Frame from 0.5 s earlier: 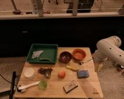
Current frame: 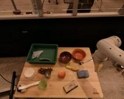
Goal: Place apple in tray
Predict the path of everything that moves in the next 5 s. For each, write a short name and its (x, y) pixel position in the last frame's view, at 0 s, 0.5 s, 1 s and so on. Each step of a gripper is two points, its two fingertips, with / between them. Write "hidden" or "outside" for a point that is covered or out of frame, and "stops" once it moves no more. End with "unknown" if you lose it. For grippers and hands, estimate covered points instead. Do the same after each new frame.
robot's right gripper: (97, 72)/(93, 58) (97, 72)/(93, 58) (97, 72)/(93, 58) (97, 72)/(93, 58) (93, 75)/(87, 61) (92, 77)/(84, 62) (89, 78)/(81, 64) (86, 79)/(77, 66) (85, 80)/(74, 67) (82, 80)/(70, 68) (78, 79)/(67, 69)

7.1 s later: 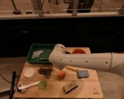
red-orange apple: (62, 75) (62, 75) (62, 75) (62, 75) (62, 75) (62, 74) (61, 73) (61, 71) (61, 70) (60, 69) (60, 67)
robot's right gripper: (63, 73)/(56, 68) (60, 74)/(53, 70) (62, 74)/(51, 67) (65, 74)/(53, 68) (66, 74)/(54, 70) (66, 75)/(55, 70) (67, 76)/(55, 72) (67, 77)/(56, 72) (68, 78)/(56, 73) (66, 78)/(57, 74) (65, 76)/(58, 74)

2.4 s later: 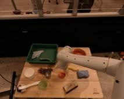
red-orange apple: (62, 75) (61, 73) (61, 72) (61, 70) (61, 69) (60, 68) (60, 66) (60, 65) (59, 63) (59, 62) (59, 60)
robot's right gripper: (66, 75)/(54, 70) (67, 76)/(55, 72) (67, 77)/(55, 72) (68, 78)/(56, 73) (66, 77)/(57, 74) (66, 77)/(58, 74) (63, 74)/(61, 74) (62, 69)/(61, 69) (62, 66)/(61, 66) (62, 64)/(58, 63) (60, 63)/(56, 61)

